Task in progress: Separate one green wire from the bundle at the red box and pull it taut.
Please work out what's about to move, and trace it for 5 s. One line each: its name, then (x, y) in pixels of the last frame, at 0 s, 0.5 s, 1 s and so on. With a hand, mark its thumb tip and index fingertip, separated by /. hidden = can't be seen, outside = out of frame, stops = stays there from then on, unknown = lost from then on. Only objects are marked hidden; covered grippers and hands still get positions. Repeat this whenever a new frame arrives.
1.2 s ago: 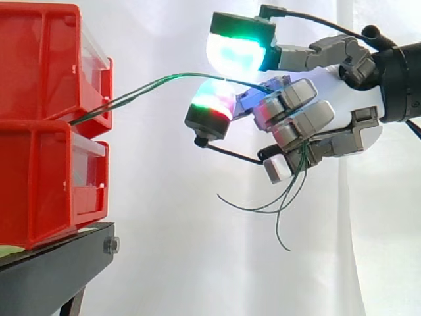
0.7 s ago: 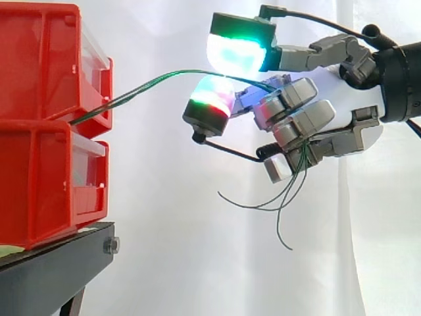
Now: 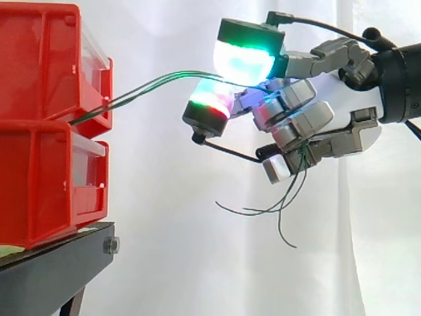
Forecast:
green wire: (250, 86) (253, 97) (251, 95) (250, 96) (248, 103) (250, 106) (249, 104) (249, 105) (250, 110) (250, 114) (252, 118)
green wire bundle: (253, 87) (255, 99) (253, 97) (252, 98) (250, 106) (252, 109) (251, 106) (251, 108) (251, 112) (251, 117) (221, 150)
five-fingered robot hand: (234, 76)/(218, 82) (228, 85)/(219, 93) (228, 79)/(218, 92) (226, 81)/(216, 92) (224, 91)/(213, 97) (226, 92)/(214, 99) (222, 85)/(212, 97) (221, 86)/(212, 97) (221, 90)/(213, 99) (222, 94)/(214, 100) (224, 97)/(213, 101)

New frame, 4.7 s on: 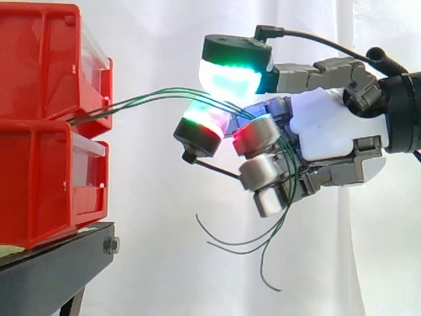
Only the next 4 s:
green wire: (251, 116) (253, 120) (266, 146) (282, 161) (281, 153) (277, 142) (275, 135) stops
green wire bundle: (251, 118) (201, 171) (193, 179) (193, 182) (192, 184) (190, 185) stops
five-fingered robot hand: (222, 96)/(214, 101) (225, 98)/(213, 101) (241, 132)/(230, 134) (282, 160)/(271, 161) (285, 153)/(274, 154) (279, 141)/(268, 142) (276, 133)/(264, 134) stops

